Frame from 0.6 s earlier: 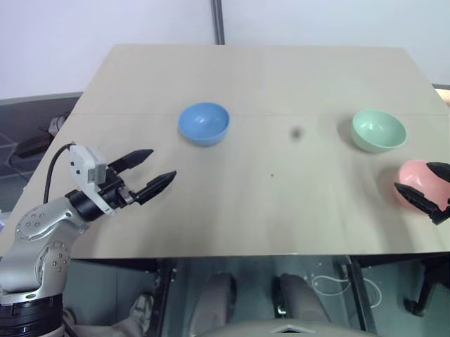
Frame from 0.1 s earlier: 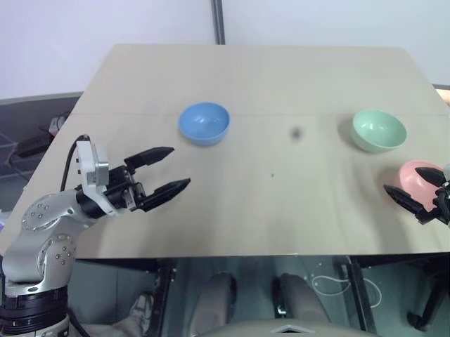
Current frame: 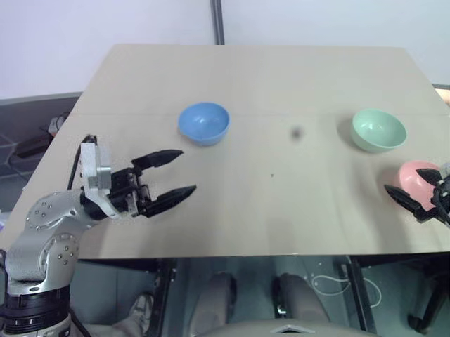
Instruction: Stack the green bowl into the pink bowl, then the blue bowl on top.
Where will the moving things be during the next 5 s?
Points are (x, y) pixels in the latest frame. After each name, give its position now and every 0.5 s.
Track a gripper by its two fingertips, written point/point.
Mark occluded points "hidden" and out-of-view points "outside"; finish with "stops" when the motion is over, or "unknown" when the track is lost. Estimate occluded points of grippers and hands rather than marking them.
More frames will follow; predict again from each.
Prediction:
pink bowl: (424, 185) (406, 175) (374, 163) (304, 146) (296, 142) (290, 143) (293, 143) (298, 142) (299, 142) (302, 144) (298, 142)
green bowl: (378, 131) (378, 131) (378, 131) (378, 131) (377, 129) (375, 113) (343, 113) (296, 135) (302, 138) stops
blue bowl: (204, 124) (204, 124) (204, 124) (204, 124) (202, 124) (197, 124) (200, 123) (205, 121) (210, 118) (224, 110) (294, 99)
left gripper: (184, 152)/(197, 186) (194, 158)/(205, 196) (201, 163)/(210, 203) (196, 160)/(208, 199) (194, 154)/(209, 193) (195, 153)/(212, 191) (188, 146)/(209, 180) (184, 131)/(206, 155) (205, 127)/(218, 143) (229, 124)/(234, 133) (299, 112)/(300, 127)
right gripper: (416, 170)/(384, 185) (394, 174)/(374, 184) (360, 175)/(349, 181) (306, 151)/(293, 166) (366, 111)/(344, 132) (362, 124)/(348, 133) (330, 122)/(319, 132) (292, 128)/(279, 151) (310, 121)/(289, 153) (329, 126)/(304, 155) (360, 141)/(328, 165)

